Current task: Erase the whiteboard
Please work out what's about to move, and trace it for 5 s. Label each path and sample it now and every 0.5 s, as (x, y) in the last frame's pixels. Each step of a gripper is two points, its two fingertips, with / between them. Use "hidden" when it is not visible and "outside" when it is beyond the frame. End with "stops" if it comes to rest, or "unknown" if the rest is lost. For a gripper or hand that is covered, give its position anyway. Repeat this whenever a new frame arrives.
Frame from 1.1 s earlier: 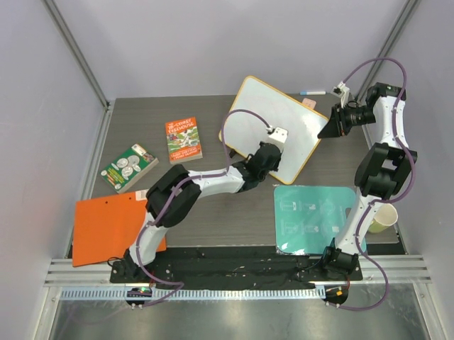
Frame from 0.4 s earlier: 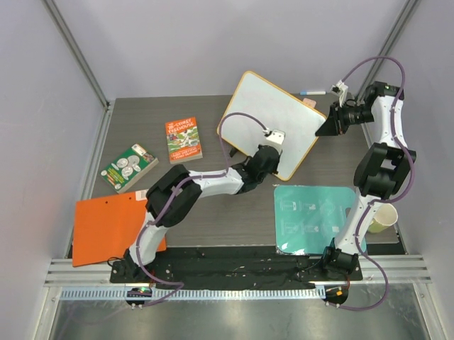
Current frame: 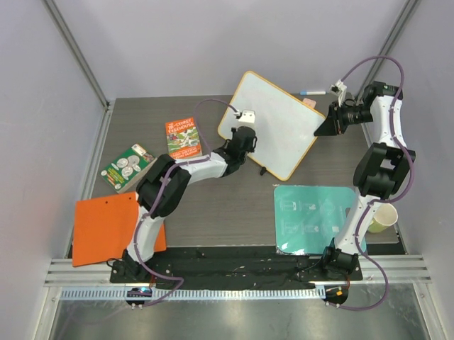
robot's left gripper: (246, 137)/(246, 137) (226, 141)/(227, 141) (219, 135)/(220, 135) (220, 132)/(221, 132) (236, 140)/(237, 140) (236, 139)/(237, 139) (236, 142)/(237, 142) (235, 143)/(236, 142) (235, 142)/(236, 142) (234, 143)/(235, 143) (232, 147)/(232, 147)
robot's right gripper: (316, 134)/(317, 132) (316, 134)/(317, 132) (315, 134)/(317, 132) (316, 134)/(319, 130) (316, 134)/(319, 129) (316, 134)/(320, 128) (316, 134)/(320, 128) (315, 139)/(321, 129) (317, 139)/(332, 131) (326, 123)/(344, 117) (326, 118)/(345, 110)

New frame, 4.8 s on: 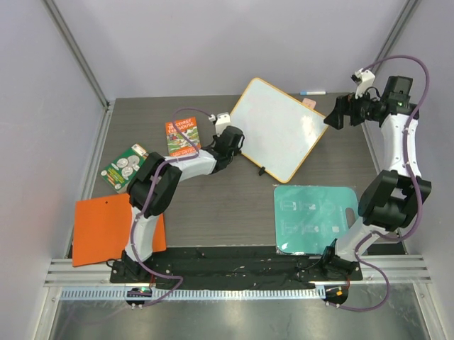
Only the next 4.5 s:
robot's left gripper: (232, 146)/(233, 146) (230, 149)/(231, 149) (228, 150)/(229, 150) (220, 160)/(221, 160) (199, 177)/(222, 179) (192, 184)/(216, 186) (188, 201)/(212, 204) (206, 200)/(229, 202) (211, 195)/(233, 196) (199, 176)/(222, 175)
robot's right gripper: (325, 121)/(344, 113) (326, 119)/(345, 110) (325, 122)/(344, 114) (324, 125)/(342, 116) (302, 152)/(318, 141) (299, 159)/(315, 148) (298, 161)/(314, 150) (296, 164)/(310, 153) (292, 168)/(306, 155) (275, 184)/(285, 168)

